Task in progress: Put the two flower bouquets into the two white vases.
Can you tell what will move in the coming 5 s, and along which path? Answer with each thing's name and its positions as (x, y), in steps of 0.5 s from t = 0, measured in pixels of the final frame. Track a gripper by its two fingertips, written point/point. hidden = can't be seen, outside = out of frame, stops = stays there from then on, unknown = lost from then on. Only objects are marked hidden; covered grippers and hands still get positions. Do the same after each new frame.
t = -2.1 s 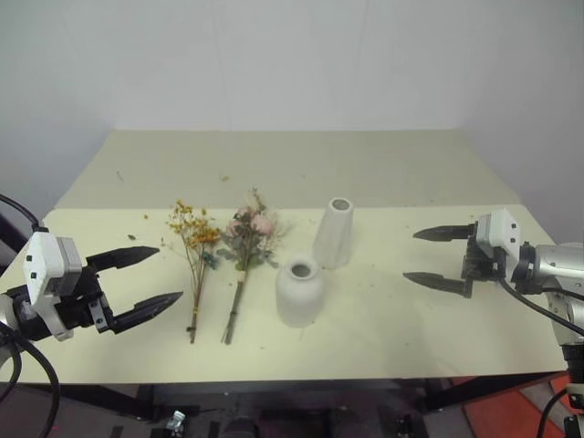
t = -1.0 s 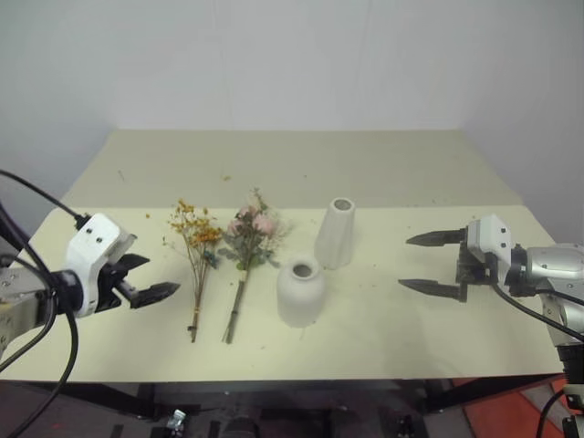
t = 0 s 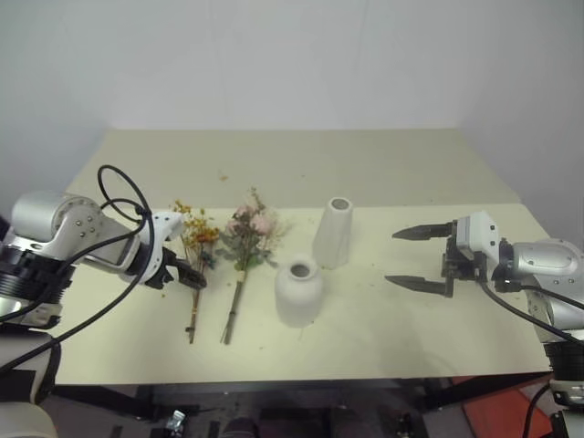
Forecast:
yellow dried flower bouquet: (194, 257) (193, 257) (189, 217) (193, 124) (243, 63) (293, 55) (332, 64) (351, 87) (354, 118) (358, 148) (360, 154)
left gripper: (190, 266)/(205, 285) (193, 275)/(204, 287) (189, 253)/(195, 258) (205, 189)/(208, 193) (257, 141)/(260, 146) (302, 125)/(304, 130) (336, 135)/(339, 140) (346, 150)/(351, 158) (331, 169)/(341, 186) (315, 189)/(331, 214) (271, 229)/(288, 252)
right gripper: (391, 236)/(384, 277) (389, 237)/(381, 279) (390, 237)/(382, 279) (390, 234)/(382, 275) (391, 224)/(380, 261) (400, 217)/(382, 251) (406, 222)/(386, 254) (409, 225)/(388, 257) (408, 224)/(388, 257) (408, 224)/(387, 256) (396, 221)/(380, 258)

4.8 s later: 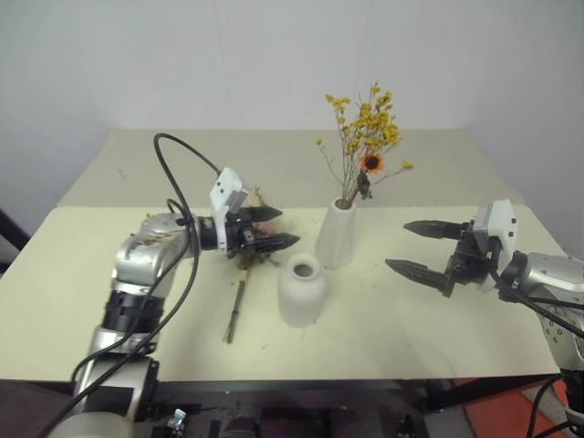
pink rose bouquet: (248, 253) (248, 253) (248, 253) (249, 252) (254, 248) (238, 165) (223, 78) (260, 68) (289, 81) (293, 91) (292, 83)
left gripper: (283, 213)/(300, 238) (256, 249)/(274, 268) (245, 262)/(263, 279) (240, 270)/(256, 282) (238, 267)/(245, 271) (236, 210)/(240, 215) (252, 150)/(255, 154) (289, 154)/(292, 160) (313, 172)/(315, 179) (316, 180)/(317, 187) (315, 171)/(317, 178)
right gripper: (403, 226)/(384, 261) (389, 216)/(375, 256) (385, 220)/(372, 260) (382, 222)/(368, 262) (381, 221)/(368, 260) (381, 220)/(368, 259) (382, 222)/(369, 259) (384, 222)/(370, 260) (387, 224)/(373, 262) (390, 226)/(376, 265) (391, 227)/(377, 266)

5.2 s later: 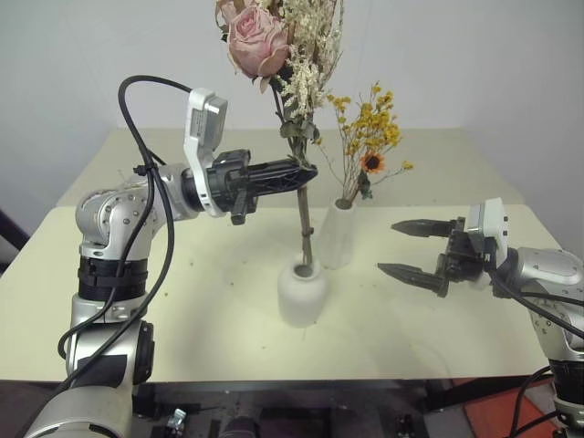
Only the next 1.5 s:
pink rose bouquet: (293, 79) (304, 115) (315, 145) (314, 155)
left gripper: (315, 167)/(318, 173) (314, 197)/(316, 202) (312, 227)/(315, 233) (313, 234)/(319, 244)

